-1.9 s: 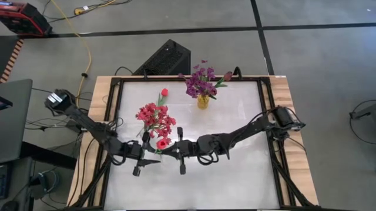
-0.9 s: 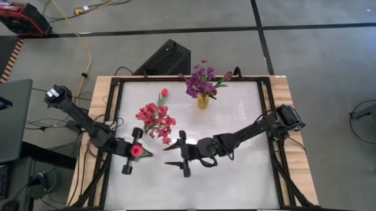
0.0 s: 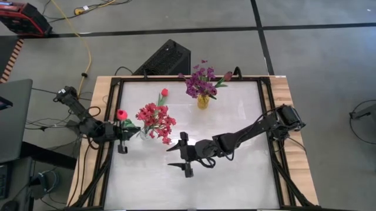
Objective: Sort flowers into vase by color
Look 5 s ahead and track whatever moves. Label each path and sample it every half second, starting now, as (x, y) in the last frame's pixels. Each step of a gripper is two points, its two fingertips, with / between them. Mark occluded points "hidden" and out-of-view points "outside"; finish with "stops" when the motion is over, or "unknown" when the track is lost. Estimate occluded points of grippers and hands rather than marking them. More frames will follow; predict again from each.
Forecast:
red tulip: (130, 126) (137, 124) (145, 120) (145, 124) (136, 120) stops
red blossom sprig: (150, 118) (152, 118) (153, 120) (152, 122) (135, 129) (132, 133) (132, 135) stops
red blossom sprig: (160, 128) (160, 128) (154, 133) (153, 137) (159, 129) (156, 132) (155, 134) stops
robot's left gripper: (140, 129)/(140, 129) (143, 127)/(143, 127) (146, 126)/(146, 126) (146, 128)/(146, 130) (142, 127)/(142, 132) (141, 128)/(142, 133) (138, 129)/(138, 134) (135, 135)/(136, 140) (121, 133)/(120, 138) (119, 100)/(121, 106) (107, 73)/(112, 78)

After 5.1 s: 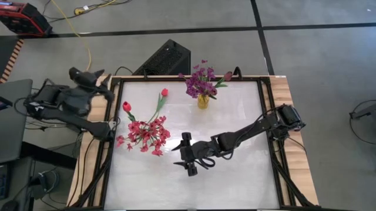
red tulip: (159, 107) (159, 107) (159, 107) (159, 107) (159, 106) (159, 103) (157, 86) (136, 82) (120, 72) (112, 74) (112, 93)
robot's left gripper: (107, 71)/(113, 74) (135, 56)/(139, 60) (149, 92)/(151, 94) (154, 108)/(156, 110) (156, 111)/(158, 114) (155, 113)/(155, 114) (157, 92)/(157, 92) (137, 88)/(137, 88) (125, 77)/(125, 77) (113, 81)/(113, 81) (118, 99)/(118, 99)
robot's right gripper: (174, 163)/(172, 151) (176, 165)/(174, 153) (179, 167)/(177, 154) (182, 168)/(180, 156) (182, 168)/(181, 156) (183, 170)/(181, 158) (183, 170)/(181, 158) (180, 165)/(179, 153) (177, 165)/(177, 153) stops

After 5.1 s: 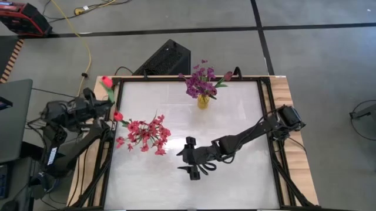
red tulip: (129, 125) (129, 125) (129, 125) (129, 125) (132, 129) (136, 135) (136, 135) (136, 134) (136, 133) (134, 128) (133, 127)
red tulip: (112, 97) (120, 97) (128, 97) (130, 99) (133, 105) (135, 111) (134, 110) (133, 109) (133, 108) (134, 108) (135, 110)
red blossom sprig: (134, 135) (134, 135) (134, 135) (134, 135) (134, 140) (133, 151) (132, 150) (131, 149) (131, 148) (134, 140) (137, 137)
red blossom sprig: (156, 134) (156, 134) (156, 134) (156, 134) (154, 142) (152, 159) (152, 158) (152, 158) (152, 155) (155, 144) (157, 139)
clear glass vase: (146, 134) (146, 134) (146, 134) (146, 134) (147, 138) (149, 144) (149, 144) (149, 144) (149, 143) (149, 140) (149, 138)
robot's left gripper: (115, 101)/(115, 101) (126, 99)/(126, 99) (131, 102)/(131, 102) (134, 107)/(134, 107) (135, 113)/(135, 113) (137, 117)/(137, 117) (134, 117)/(134, 117) (134, 115)/(134, 115) stops
robot's right gripper: (178, 168)/(177, 156) (178, 169)/(177, 157) (178, 167)/(177, 155) (177, 166)/(176, 154) (176, 165)/(175, 153) (176, 165)/(175, 153) (164, 168)/(164, 155) (152, 165)/(152, 155) (151, 155)/(151, 155) (151, 149)/(151, 149) (150, 147)/(150, 147)

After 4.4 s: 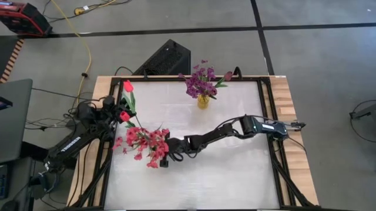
red tulip: (133, 107) (135, 110) (137, 112) (140, 116) (140, 114) (139, 113) (135, 113) (134, 114) (132, 114) stops
red blossom sprig: (133, 141) (137, 138) (140, 135) (145, 128) stops
red blossom sprig: (154, 145) (156, 140) (158, 135) (160, 126) stops
robot's left gripper: (135, 114)/(135, 114) (137, 115)/(137, 115) (137, 117)/(137, 117) (140, 122)/(140, 122) (140, 120)/(140, 121) (141, 119)/(138, 123) (136, 114)/(136, 119) (136, 121)/(136, 125) (120, 118)/(121, 123) (107, 87)/(113, 93) (96, 71)/(104, 73)
robot's right gripper: (151, 149)/(151, 149) (150, 148)/(150, 148) (150, 145)/(150, 145) (150, 140)/(150, 139) (150, 140)/(150, 139) (150, 141)/(150, 140) (150, 142)/(150, 141) (150, 142)/(150, 141) (158, 142)/(159, 140) (184, 140)/(184, 138) (200, 129)/(200, 127)

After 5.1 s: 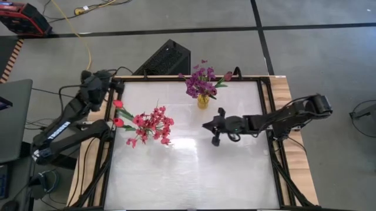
robot's left gripper: (105, 70)/(112, 73) (119, 68)/(125, 70) (126, 78)/(132, 81) (131, 88)/(136, 91) (130, 89)/(133, 91) (132, 91)/(134, 93) stops
robot's right gripper: (202, 127)/(202, 125) (208, 114)/(209, 113) (215, 110)/(215, 109) (221, 105)/(221, 104) (229, 98)/(229, 98) (234, 102)/(234, 102) (238, 101)/(238, 101) stops

